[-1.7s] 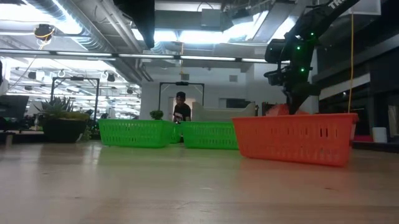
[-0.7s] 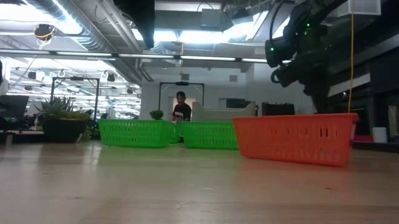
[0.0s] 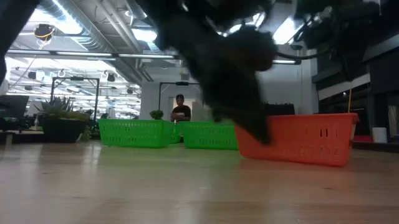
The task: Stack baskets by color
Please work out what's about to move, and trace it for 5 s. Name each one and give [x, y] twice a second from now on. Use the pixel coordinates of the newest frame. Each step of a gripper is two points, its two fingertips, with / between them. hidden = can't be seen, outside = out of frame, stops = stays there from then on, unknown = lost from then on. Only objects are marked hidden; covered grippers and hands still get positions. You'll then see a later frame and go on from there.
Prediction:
orange plastic basket: [295, 139] [321, 138] [332, 138] [332, 138] [332, 138] [332, 138] [332, 138] [327, 133] [306, 107] [299, 95] [293, 99]
robot's left gripper: [267, 140]/[267, 140] [268, 107]/[268, 107] [144, 63]/[144, 63] [108, 74]/[108, 74] [114, 74]/[114, 74] stops
robot's right gripper: [356, 77]/[354, 82] [359, 57]/[358, 63] [341, 55]/[343, 61] [320, 77]/[322, 82] [335, 119]/[341, 120] [330, 129]/[336, 129] [303, 112]/[308, 117] [307, 143]/[312, 143] [304, 127]/[304, 127] [298, 72]/[298, 72] [300, 106]/[300, 106]

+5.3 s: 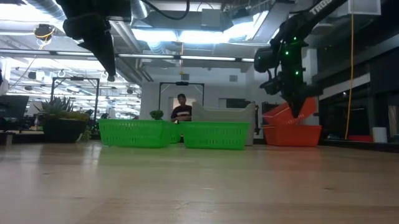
orange plastic basket: [289, 113] [288, 123] [288, 130] stops
green plastic basket: [136, 133] [136, 133] [136, 133] [136, 133] [136, 133] [136, 133] [134, 132] [139, 116] [154, 99] [158, 116] [158, 123]
robot's left gripper: [116, 73]/[116, 73] [117, 73]/[117, 73] [117, 73]/[117, 73] [131, 80]/[131, 80] [142, 98]/[142, 98] [141, 105]/[137, 105] [141, 134]/[137, 136] [146, 96]/[146, 96] [160, 98]/[160, 98] [160, 115]/[160, 115] [161, 114]/[160, 115]
robot's right gripper: [296, 118]/[296, 118] [287, 121]/[287, 121] [292, 122]/[289, 120] [302, 108]/[303, 107] [311, 73]/[313, 73] [337, 68]/[338, 70] [349, 88]/[351, 89] [341, 85]/[342, 87] [338, 84]/[339, 86] stops

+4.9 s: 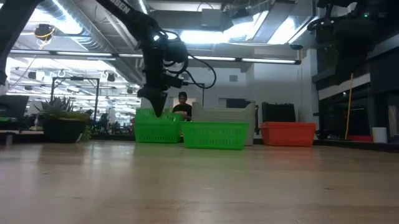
green plastic basket: [158, 121] [158, 128] [158, 131] stops
green plastic basket: [215, 135] [215, 135] [215, 135] [213, 132] [209, 130] [208, 135] [208, 135] [207, 134] [186, 116] [165, 97] [157, 99]
robot's left gripper: [161, 114]/[160, 115] [166, 106]/[165, 107] [217, 83]/[216, 82] [222, 119]/[221, 121] [219, 124]/[219, 127] [220, 118]/[218, 123] [214, 123]/[212, 126] [207, 132]/[207, 133] [179, 93]/[179, 93] [150, 73]/[150, 73] [156, 99]/[155, 99]

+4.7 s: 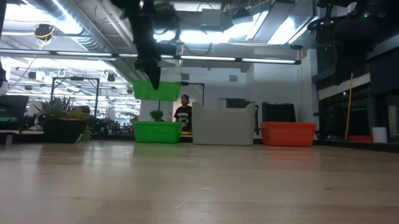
green plastic basket: [156, 90] [157, 105] [157, 120] [157, 127] stops
robot's left gripper: [158, 86]/[158, 86] [159, 108]/[159, 108] [159, 115]/[159, 115] [170, 98]/[170, 100] [141, 81]/[141, 80] [105, 57]/[104, 55] [104, 49]/[103, 47] [103, 69]/[102, 67] [99, 87]/[98, 85] [98, 91]/[97, 90] [101, 66]/[100, 63]
robot's right gripper: [337, 84]/[338, 86] [338, 84]/[339, 86] [338, 84]/[339, 86] [338, 84]/[339, 86] [340, 57]/[338, 62] [343, 12]/[333, 22] [331, 26]/[321, 34] [320, 43]/[313, 49] [318, 54]/[312, 60] stops

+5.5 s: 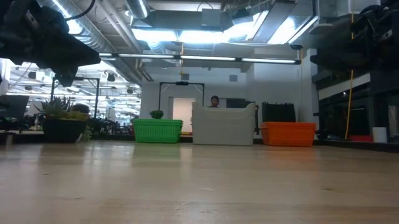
robot's left gripper: [99, 57]/[97, 54] [89, 45]/[85, 42] [95, 57]/[91, 55] stops

